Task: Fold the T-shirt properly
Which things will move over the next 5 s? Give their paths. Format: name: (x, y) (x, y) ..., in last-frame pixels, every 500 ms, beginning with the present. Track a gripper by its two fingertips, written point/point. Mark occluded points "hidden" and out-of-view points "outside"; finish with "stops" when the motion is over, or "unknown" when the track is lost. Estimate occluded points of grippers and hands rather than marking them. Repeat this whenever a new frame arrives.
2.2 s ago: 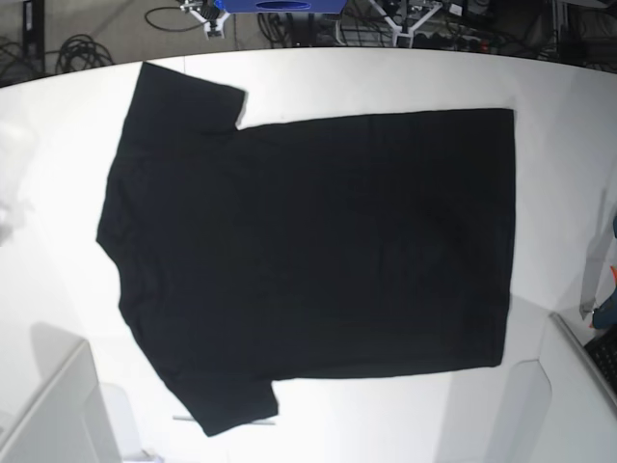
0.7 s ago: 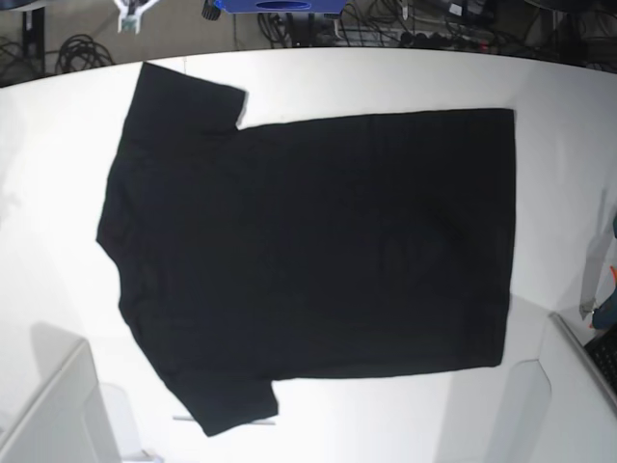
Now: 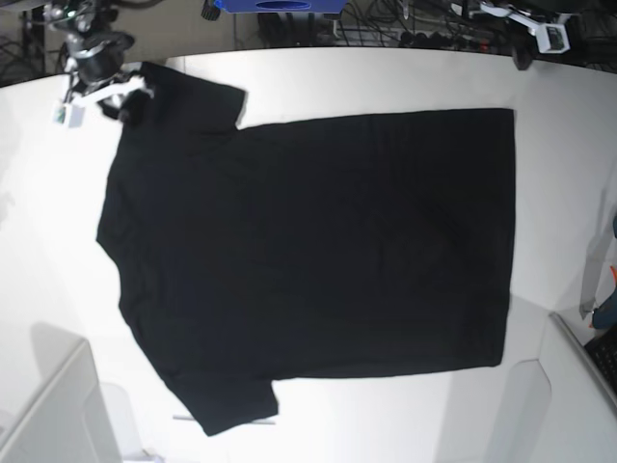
black T-shirt: (294, 247) (294, 247) (294, 247) (294, 247) (299, 237) (308, 221) (317, 231) (324, 253) (320, 269) stops
robot's left gripper: (522, 70)/(522, 70) (552, 80)/(521, 87) (522, 97)/(494, 108) (513, 124)/(490, 135) (502, 110)/(501, 110) (517, 102)/(516, 102) (519, 137)/(518, 137) (520, 183)/(519, 184) (517, 214)/(517, 215) (521, 216)/(518, 219) (550, 150)/(526, 175)
robot's right gripper: (127, 130)/(112, 123) (118, 130)/(101, 120) (135, 128)/(130, 126) (136, 125)/(136, 125) (134, 119)/(134, 119) (136, 107)/(136, 107) (135, 172)/(135, 172) (147, 247)/(147, 247) (147, 270)/(147, 269) (156, 276)/(141, 265) (115, 186)/(101, 174)

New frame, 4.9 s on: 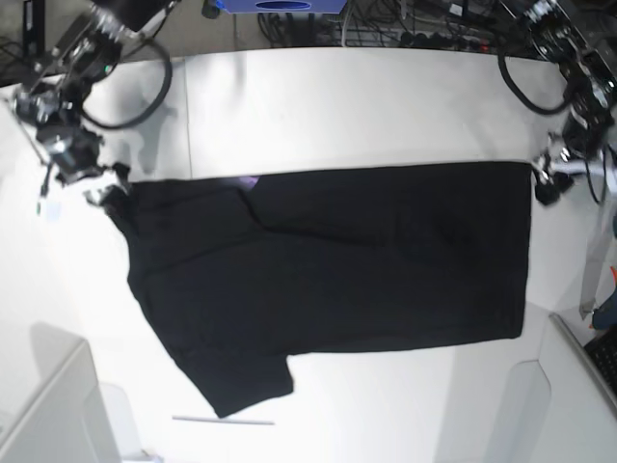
black T-shirt: (320, 269) (320, 269) (320, 269) (320, 258) (325, 176) (325, 175) (321, 173) (316, 171) stops
robot's left gripper: (568, 178)/(542, 202) (537, 164)/(518, 190) (525, 173)/(513, 190) (517, 171)/(516, 173) (535, 102)/(534, 103) (535, 98)/(534, 98) (545, 95)/(528, 106) (615, 90)/(590, 116) (593, 109)/(593, 109) (604, 104)/(591, 113) (602, 125)/(589, 135)
robot's right gripper: (114, 220)/(98, 209) (136, 177)/(125, 163) (124, 205)/(117, 191) (114, 185)/(113, 185) (118, 102)/(117, 102) (117, 96)/(117, 95) (99, 93)/(91, 79) (87, 110)/(77, 96) (133, 264)/(118, 256) (178, 307)/(156, 300) (181, 301)/(180, 301)

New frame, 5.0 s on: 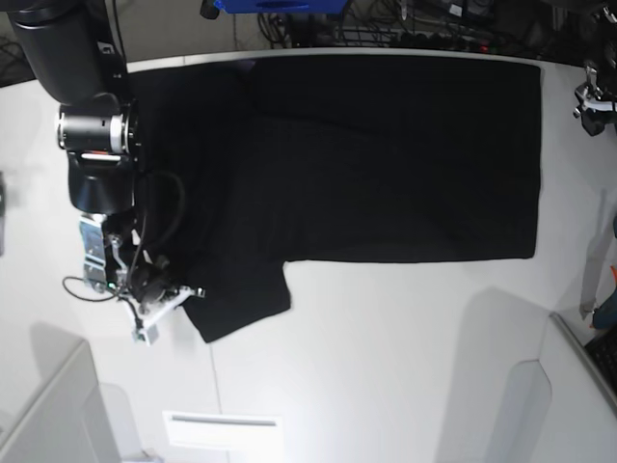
black T-shirt: (316, 171) (316, 171) (316, 171) (316, 171) (316, 169) (316, 166) (316, 160) (316, 140) (316, 122) stops
robot's left gripper: (602, 125)/(589, 135) (572, 229)/(558, 239) (551, 244)/(524, 259) (536, 252)/(508, 264) (525, 258)/(524, 259) (529, 241)/(528, 242) (536, 240)/(535, 240) (540, 201)/(539, 202) (545, 182)/(544, 182) (541, 165)/(540, 166) (536, 152)/(535, 152)
robot's right gripper: (181, 301)/(180, 301) (182, 301)/(182, 301) (181, 301)/(181, 301) (181, 301)/(181, 301) (181, 301)/(181, 301) (156, 302)/(156, 302) (145, 272)/(144, 272) (111, 224)/(111, 224) (107, 152)/(106, 151) (107, 125)/(107, 125) (109, 114)/(108, 114)

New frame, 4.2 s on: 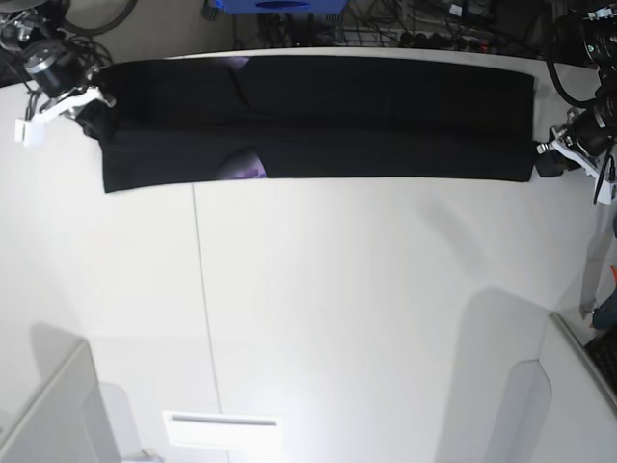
black T-shirt: (314, 119) (314, 119) (314, 119) (314, 119) (314, 133) (332, 175) (341, 193) (342, 188) (342, 188) (342, 188) (349, 186)
robot's left gripper: (541, 175)/(540, 175) (538, 160)/(537, 160) (538, 152)/(536, 152) (568, 166)/(542, 169) (509, 123)/(509, 123) (529, 176)/(528, 176) (545, 201)/(545, 201) (603, 170)/(590, 175) (572, 183)/(542, 197) (561, 196)/(540, 205) (552, 198)/(551, 199)
robot's right gripper: (100, 143)/(99, 142) (110, 114)/(109, 114) (112, 113)/(106, 110) (121, 133)/(115, 132) (134, 133)/(134, 133) (174, 203)/(174, 203) (173, 208)/(173, 208) (155, 195)/(155, 195) (189, 196)/(189, 196) (192, 196)/(191, 196) (191, 189)/(191, 189)

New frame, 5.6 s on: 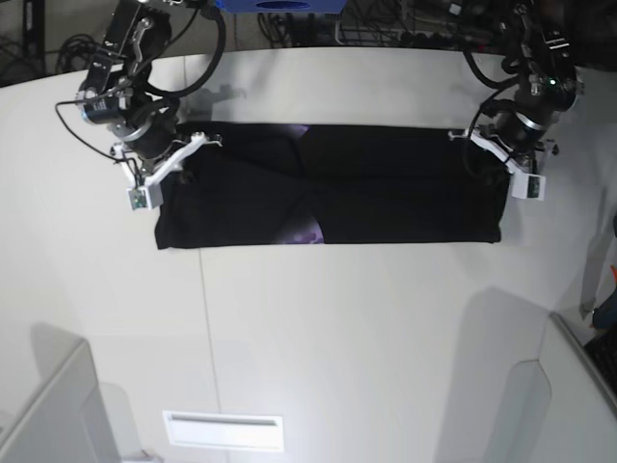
black T-shirt: (330, 184) (310, 184) (307, 184) stops
robot's left gripper: (482, 187)/(479, 187) (392, 194)/(389, 193) (378, 198)/(376, 197) (376, 200)/(373, 200) (360, 204)/(357, 203) (362, 198)/(359, 198) (371, 201)/(339, 196) (430, 202)/(400, 197) (514, 167)/(514, 167) (515, 187)/(515, 187) (477, 187)/(477, 187)
robot's right gripper: (191, 187)/(191, 187) (190, 190)/(190, 190) (190, 191)/(190, 191) (190, 191)/(190, 191) (190, 196)/(190, 196) (190, 196)/(190, 196) (190, 196)/(190, 196) (155, 201)/(129, 196) (157, 204)/(137, 197) (177, 199)/(157, 196) (199, 201)/(181, 200)

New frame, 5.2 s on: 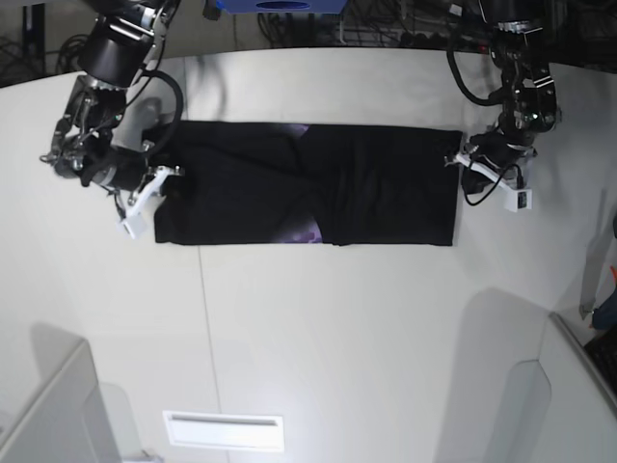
black T-shirt: (304, 183) (274, 197) (300, 197) (326, 197) stops
robot's left gripper: (464, 189)/(464, 189) (400, 189)/(400, 189) (386, 188)/(386, 188) (387, 187)/(386, 187) (410, 182)/(410, 182) (450, 142)/(449, 141) (526, 130)/(526, 130) (527, 132)/(527, 132) (486, 165)/(485, 165) (433, 197)/(402, 208) (409, 190)/(375, 204)
robot's right gripper: (189, 194)/(186, 194) (172, 228)/(169, 228) (285, 220)/(281, 221) (337, 223)/(333, 223) (346, 222)/(342, 222) (351, 219)/(346, 219) (389, 203)/(363, 206) (454, 177)/(428, 194) (268, 219)/(268, 219) (237, 199)/(237, 199) (235, 201)/(235, 201)

